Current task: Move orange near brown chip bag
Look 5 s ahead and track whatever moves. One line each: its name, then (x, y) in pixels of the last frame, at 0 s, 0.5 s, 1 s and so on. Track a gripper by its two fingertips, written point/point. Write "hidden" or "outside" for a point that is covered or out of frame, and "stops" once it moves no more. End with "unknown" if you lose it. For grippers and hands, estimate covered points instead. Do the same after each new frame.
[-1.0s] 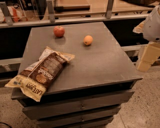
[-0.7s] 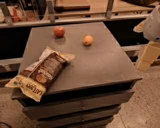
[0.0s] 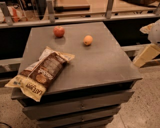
robot gripper: (134, 67)/(140, 30) (126, 61)/(135, 30) (118, 55)/(130, 29) (112, 53)/(123, 29) (110, 53)/(123, 30) (103, 50)/(119, 30) (97, 49)/(113, 31) (93, 48)/(105, 31) (88, 47)/(98, 31) (85, 46)/(93, 31) (82, 43)/(88, 31)

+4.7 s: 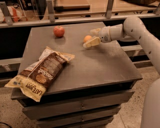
orange: (88, 40) (86, 38) (84, 36) (80, 35) (75, 39) (72, 46) (73, 49) stops
robot gripper: (84, 46)/(91, 32) (82, 42)/(87, 31) (79, 38)/(82, 30) (76, 36)/(77, 30) (71, 40)/(72, 34) (67, 47)/(68, 41) (68, 51)/(69, 44) (68, 52)/(70, 46) (69, 53)/(71, 46) (70, 54)/(73, 44) (73, 53)/(78, 38)

